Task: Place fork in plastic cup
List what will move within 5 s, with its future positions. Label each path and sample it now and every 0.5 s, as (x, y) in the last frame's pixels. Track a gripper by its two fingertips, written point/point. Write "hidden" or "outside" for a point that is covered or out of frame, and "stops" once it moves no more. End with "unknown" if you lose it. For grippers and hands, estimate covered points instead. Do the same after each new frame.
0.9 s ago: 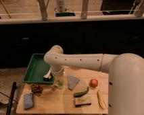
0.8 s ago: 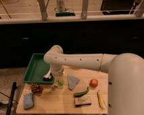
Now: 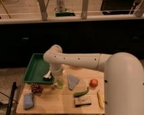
robot's right gripper: (60, 82)/(56, 81) (65, 83)/(53, 79) (66, 83)/(52, 78) (66, 82)/(52, 78) (66, 82)/(52, 78) stops

